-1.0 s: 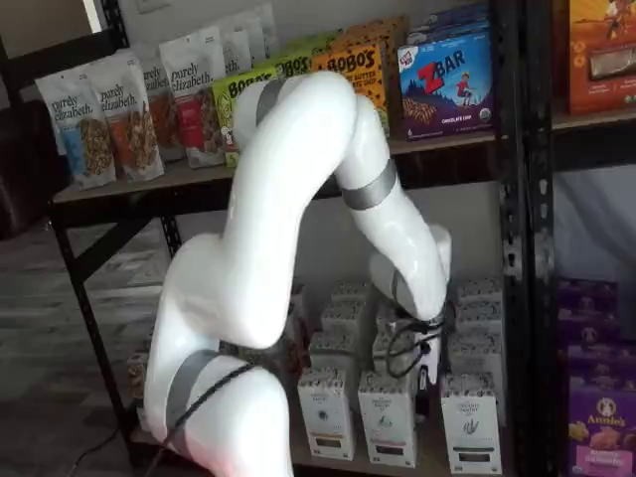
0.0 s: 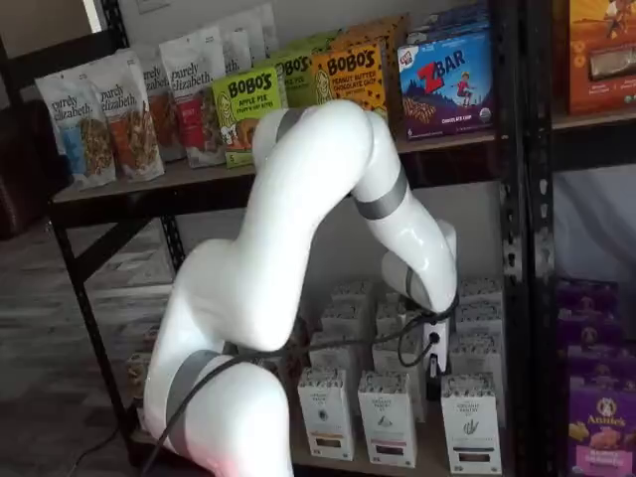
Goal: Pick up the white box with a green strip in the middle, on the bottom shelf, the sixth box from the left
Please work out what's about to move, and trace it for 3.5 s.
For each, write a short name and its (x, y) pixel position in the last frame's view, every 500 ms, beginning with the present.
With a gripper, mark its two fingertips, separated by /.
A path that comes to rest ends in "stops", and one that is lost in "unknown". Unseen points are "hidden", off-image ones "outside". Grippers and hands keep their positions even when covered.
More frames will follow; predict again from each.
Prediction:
white box with green strip: (471, 424) (471, 424) (471, 424) (471, 424) (471, 424) (471, 423) (469, 422) (457, 436)
gripper: (434, 395)/(436, 361) (444, 397)/(445, 363) (454, 408)/(454, 375) (458, 412)/(459, 380) (458, 411)/(458, 385) (460, 408)/(460, 384) (457, 405)/(457, 385) (446, 422)/(446, 400)

